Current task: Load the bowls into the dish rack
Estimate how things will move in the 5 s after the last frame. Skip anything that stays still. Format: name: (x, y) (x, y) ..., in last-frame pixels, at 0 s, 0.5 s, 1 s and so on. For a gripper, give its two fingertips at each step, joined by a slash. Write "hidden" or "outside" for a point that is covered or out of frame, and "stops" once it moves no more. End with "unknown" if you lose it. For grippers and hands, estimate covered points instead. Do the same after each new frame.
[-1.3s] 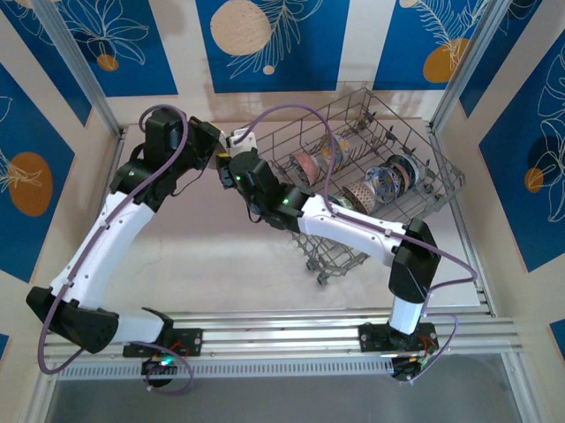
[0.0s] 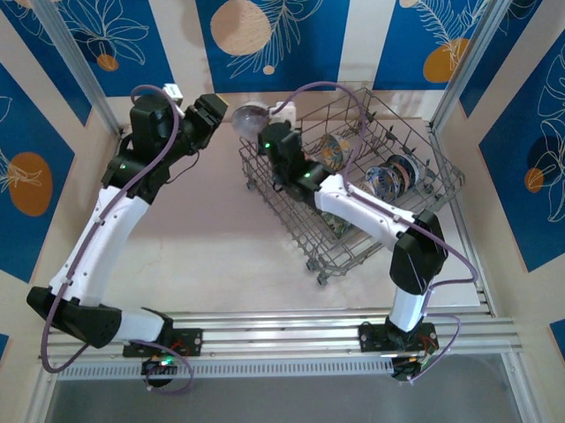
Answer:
mauve-grey bowl: (252, 121) (337, 97) (371, 110) hidden hidden (353, 137) (352, 137) hidden hidden (355, 139) (354, 139)
robot's left gripper: (215, 120)/(224, 104) (212, 133)/(227, 117) (226, 152)/(242, 139) (227, 158)/(244, 145) (228, 162)/(244, 149) (228, 164)/(245, 151) (229, 165)/(246, 152) (229, 167)/(246, 154) (237, 170)/(256, 158) (256, 171)/(280, 164) (266, 179)/(282, 177)
robot's right gripper: (277, 123)/(277, 123) (360, 104)/(360, 104) (393, 118)/(394, 118) (389, 125)/(390, 125) (391, 123)/(391, 123) (382, 121)/(382, 121) (375, 120)/(379, 119) (363, 129)/(370, 126) (356, 137)/(380, 130) (358, 127)/(389, 123) (370, 138)/(401, 137)

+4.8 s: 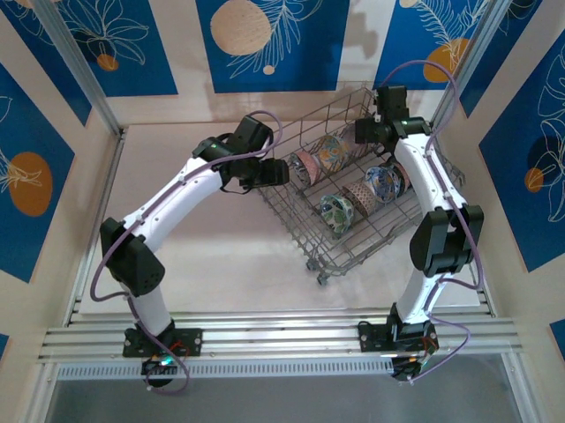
mauve-grey bowl: (355, 139) (353, 139) (347, 142) (324, 148) (316, 151) (316, 151) (320, 152) (325, 154) stops
grey wire dish rack: (346, 180) (344, 180) (331, 180) (294, 183) (282, 183) stops
robot's left gripper: (263, 181)/(283, 179) (273, 177)/(277, 176) (254, 170)/(256, 170) (199, 159)/(200, 159) (164, 147)/(186, 139) (150, 205)/(165, 192) (179, 212)/(192, 202) (189, 197)/(203, 188) (180, 186)/(197, 177) (141, 186)/(171, 177) (156, 214)/(185, 210)
robot's right gripper: (365, 132)/(397, 130) (371, 140)/(402, 141) (372, 133)/(404, 135) (393, 134)/(423, 139) (385, 163)/(410, 169) (367, 175)/(392, 178) (366, 175)/(390, 180) (369, 181)/(394, 187) (383, 182)/(412, 191) (388, 181)/(419, 187) (371, 188)/(401, 191)

